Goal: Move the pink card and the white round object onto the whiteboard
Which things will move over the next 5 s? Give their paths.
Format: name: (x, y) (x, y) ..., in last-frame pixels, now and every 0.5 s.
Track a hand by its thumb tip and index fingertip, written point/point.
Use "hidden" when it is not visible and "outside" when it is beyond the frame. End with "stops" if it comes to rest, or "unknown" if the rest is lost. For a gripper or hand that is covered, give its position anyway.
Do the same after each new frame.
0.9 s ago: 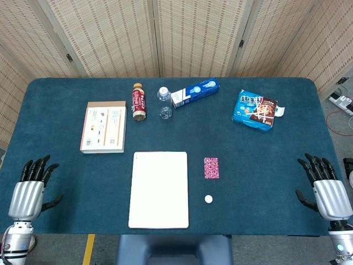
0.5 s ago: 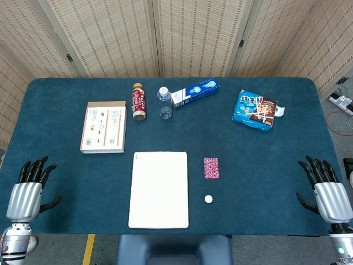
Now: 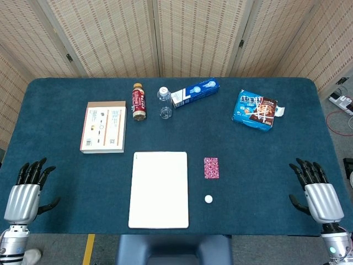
pink patterned card: (211, 168) (211, 168) (211, 168) (211, 168) (211, 168) (211, 168) (211, 168) (211, 168) (212, 169) (199, 168) (171, 174)
left robot hand: (60, 198)/(56, 167) (61, 199)/(56, 168) (56, 202)/(51, 171) (58, 202)/(53, 171) (58, 202)/(54, 172) (59, 203)/(55, 172) (59, 202)/(56, 172) (60, 202)/(56, 172) (60, 203)/(56, 172) (58, 202)/(55, 172) (55, 204)/(50, 174)
right robot hand: (290, 195)/(290, 164) (263, 192)/(258, 162) (231, 187)/(221, 158) (220, 183)/(212, 156) (215, 182)/(209, 155) (213, 181)/(208, 154) (212, 180)/(208, 154) (211, 180)/(207, 155) (212, 181)/(208, 156) (201, 180)/(193, 156) (175, 186)/(164, 162)

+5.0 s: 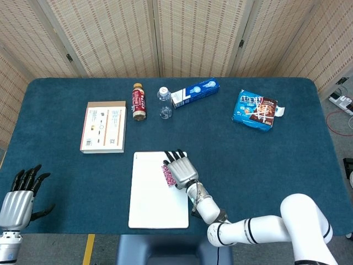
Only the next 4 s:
right robot hand: (175, 186)/(164, 162) (185, 188)/(170, 163) (210, 203)/(196, 182) (211, 203)/(199, 186) (211, 204)/(200, 189) (210, 202)/(200, 188) (199, 196)/(189, 182) (180, 187)/(169, 172) (174, 183)/(162, 167)

